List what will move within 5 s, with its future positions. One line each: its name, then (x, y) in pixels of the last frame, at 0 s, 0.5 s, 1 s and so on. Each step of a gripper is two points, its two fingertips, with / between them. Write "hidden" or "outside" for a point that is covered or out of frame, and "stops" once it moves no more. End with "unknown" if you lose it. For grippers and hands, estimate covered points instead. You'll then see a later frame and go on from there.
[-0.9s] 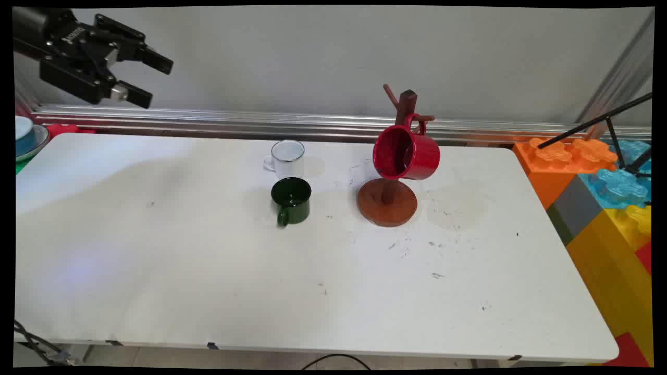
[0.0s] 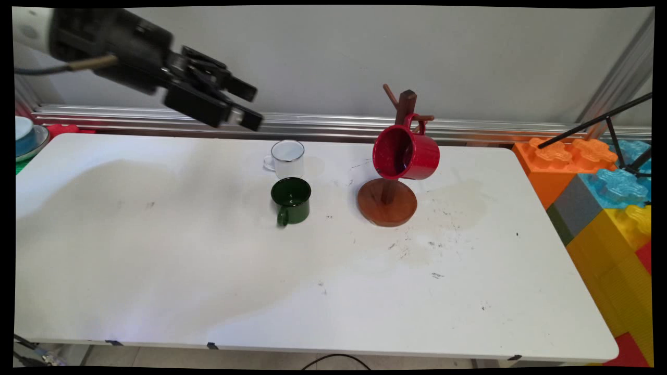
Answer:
red mug: (406, 151) (406, 151) (406, 151) (406, 151) (406, 151) (412, 149) (417, 147) (423, 146) (430, 152) (411, 170) (355, 175)
black robot gripper: (260, 123)/(254, 95) (326, 155)/(308, 125) (385, 169)/(362, 138) (421, 179)/(397, 149) (430, 184)/(406, 154) (431, 178)/(414, 156) (433, 171)/(422, 158) (434, 165)/(430, 160) (443, 174)/(439, 169) (420, 194)/(417, 189) (360, 199)/(357, 194)

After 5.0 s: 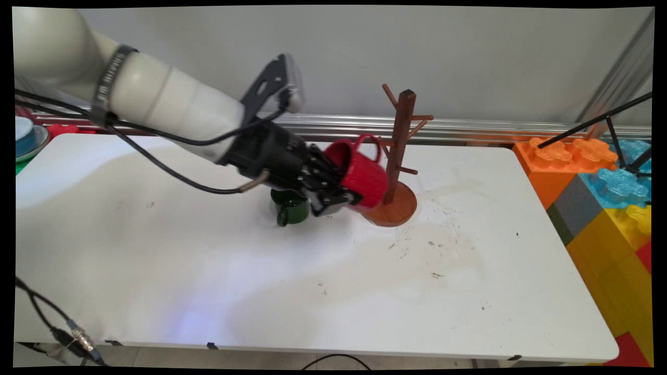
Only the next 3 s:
red mug: (355, 175) (307, 192) (259, 209) (249, 232) (262, 242) (269, 248) (272, 251)
black robot gripper: (360, 199)/(357, 194) (306, 216)/(305, 211) (252, 233)/(253, 228) (239, 255)/(241, 250) (250, 265)/(253, 260) (258, 270)/(260, 264) (261, 284)/(275, 250)

